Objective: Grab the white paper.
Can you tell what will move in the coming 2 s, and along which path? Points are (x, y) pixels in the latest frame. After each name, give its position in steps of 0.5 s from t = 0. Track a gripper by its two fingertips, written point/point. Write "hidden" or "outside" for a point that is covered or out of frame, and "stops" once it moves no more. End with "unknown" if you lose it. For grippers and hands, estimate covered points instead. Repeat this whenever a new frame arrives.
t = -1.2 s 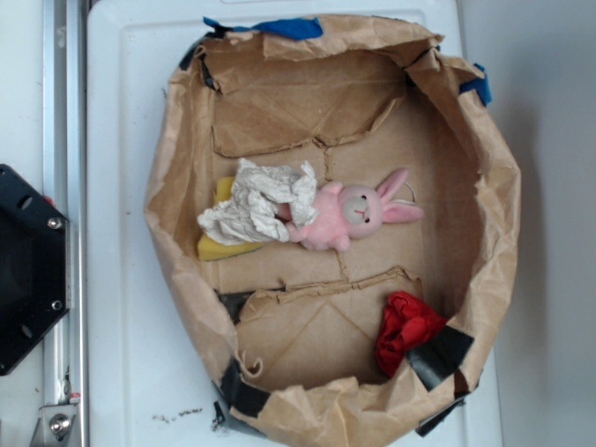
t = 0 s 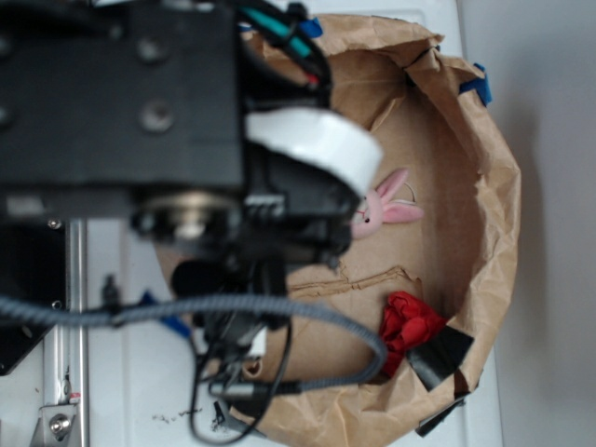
robot's right gripper: (247, 163)/(250, 277) (240, 131)/(235, 227) (268, 168)/(261, 251) (277, 185)/(271, 247) (269, 190)/(262, 239)

